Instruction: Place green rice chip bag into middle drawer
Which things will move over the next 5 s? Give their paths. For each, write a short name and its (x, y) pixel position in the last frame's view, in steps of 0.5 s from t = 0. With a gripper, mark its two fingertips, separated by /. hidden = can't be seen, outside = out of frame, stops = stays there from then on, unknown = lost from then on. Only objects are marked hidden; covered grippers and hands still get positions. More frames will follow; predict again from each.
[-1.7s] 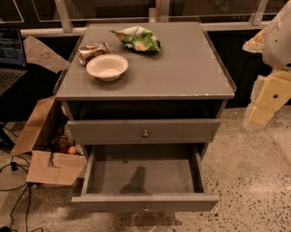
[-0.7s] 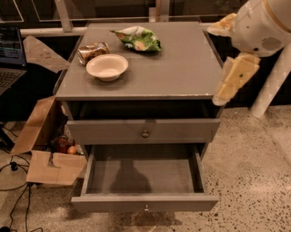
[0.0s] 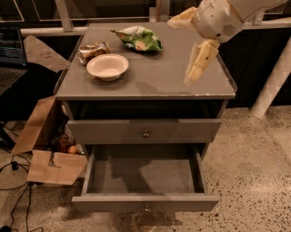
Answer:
robot gripper: (188, 83)/(169, 23) (172, 79)/(152, 26) (165, 77)/(146, 27) (162, 78)/(150, 28) (156, 80)/(153, 35) (161, 76)/(160, 33) (162, 74)/(162, 31) (161, 71)/(163, 28) (160, 63)/(166, 19) (159, 56)/(170, 12) (155, 54)/(169, 15)

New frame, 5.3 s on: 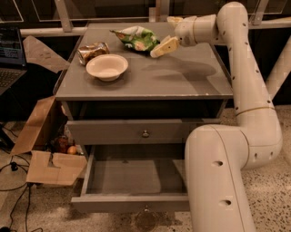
green rice chip bag: (138, 39) (138, 39) (137, 44) (137, 44) (137, 44) (137, 44) (137, 44) (137, 44) (139, 43) (147, 34) (155, 26)
robot gripper: (152, 55)/(168, 19) (143, 57)/(159, 22) (140, 58)/(156, 24) (139, 60)/(155, 26) (138, 58)/(151, 30) (136, 54)/(148, 32) (139, 49)/(148, 33) (143, 45)/(149, 33) (144, 43)/(150, 31) (153, 35)/(160, 22) (162, 26)/(169, 14)

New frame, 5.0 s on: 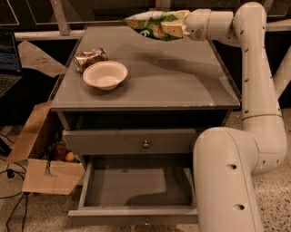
green rice chip bag: (155, 26) (154, 31) (159, 38) (166, 42) (165, 44) (166, 45) (171, 47) (177, 48) (181, 59) (173, 73) (172, 78)
robot gripper: (162, 26)/(169, 14) (162, 30)/(168, 15) (169, 36)/(173, 20) (177, 41)/(180, 24) (176, 43)/(180, 27) (177, 44)/(180, 27) (184, 45)/(188, 28) (190, 47)/(195, 29) (194, 59)/(201, 41) (187, 73)/(193, 56) (186, 79)/(192, 62)

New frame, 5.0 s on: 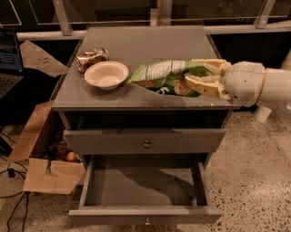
green rice chip bag: (172, 78) (177, 96) (183, 115) (183, 129) (182, 145) (180, 153) (178, 155) (174, 161) (169, 166) (167, 169) (165, 172)
robot gripper: (186, 79)/(192, 62) (190, 98)/(199, 82) (197, 116)/(206, 103) (200, 133)/(208, 120) (200, 149)/(207, 135) (197, 156)/(203, 142) (194, 157)/(201, 144) (188, 161)/(193, 147) (183, 165)/(186, 151) (180, 168)/(183, 155) (177, 171)/(180, 159)

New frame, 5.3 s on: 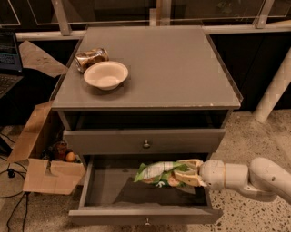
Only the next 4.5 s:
green rice chip bag: (163, 174) (162, 176) (161, 177) (161, 178) (162, 179) (161, 179) (160, 178) (158, 177) (158, 178) (158, 180)
robot gripper: (175, 174)/(178, 162) (173, 176)/(176, 164) (172, 177)/(176, 166) (172, 177)/(175, 166) (171, 179)/(175, 168) (169, 179)/(174, 169) (166, 178)/(172, 168) (164, 177)/(170, 168) (163, 177)/(168, 168) (162, 177)/(167, 169)

